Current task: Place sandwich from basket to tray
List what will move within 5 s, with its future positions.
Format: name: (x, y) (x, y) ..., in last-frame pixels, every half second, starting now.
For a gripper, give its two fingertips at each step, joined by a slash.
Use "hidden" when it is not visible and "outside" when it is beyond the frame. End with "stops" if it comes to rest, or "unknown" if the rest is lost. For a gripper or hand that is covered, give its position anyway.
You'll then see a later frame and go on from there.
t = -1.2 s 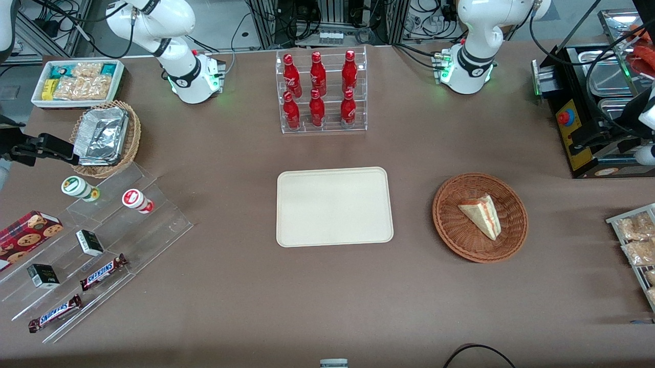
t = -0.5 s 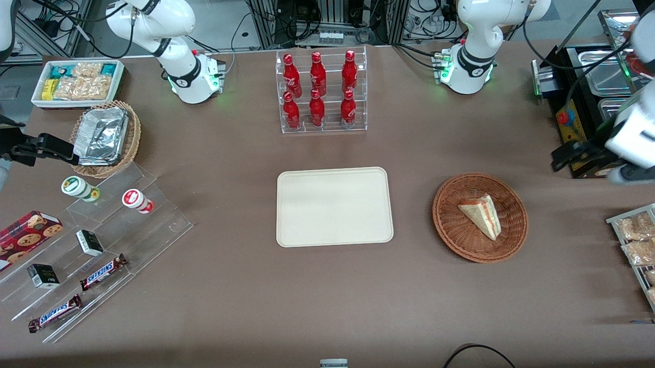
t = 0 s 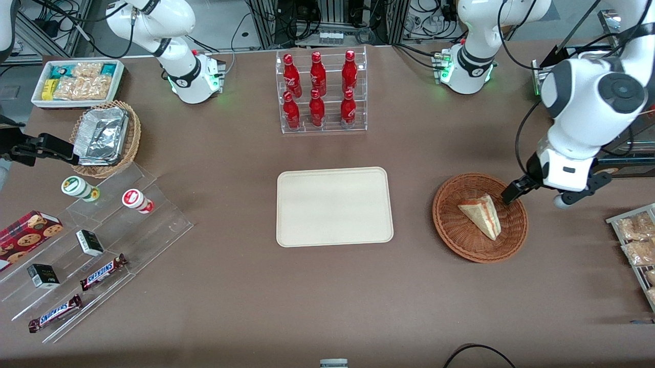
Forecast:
wrapped triangular sandwich: (483, 216) (483, 216) (483, 216) (483, 216) (485, 214) (483, 205) (420, 211) (350, 211) (331, 210) stops
gripper: (507, 203)/(533, 188) (489, 210)/(510, 193) (480, 215)/(500, 199) (474, 218)/(493, 202) (477, 212)/(486, 205) (485, 197)/(492, 193) (410, 199)/(417, 198) (340, 199)/(346, 198) (328, 199)/(333, 199) (323, 201)/(333, 201) (314, 197)/(344, 196)

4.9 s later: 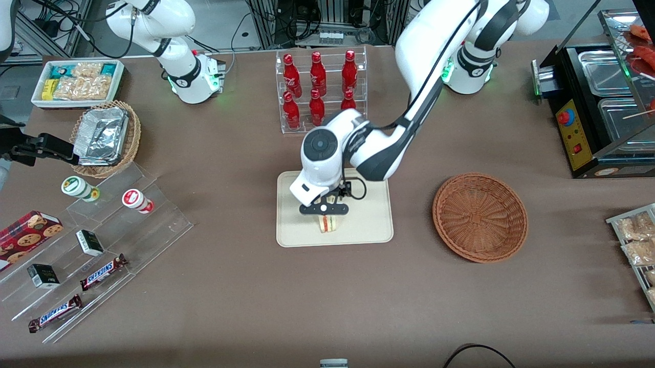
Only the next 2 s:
gripper: (313, 199)/(340, 198) (368, 187)/(404, 180) (464, 160)/(505, 155) (535, 134)/(579, 130) (539, 127)/(584, 124)

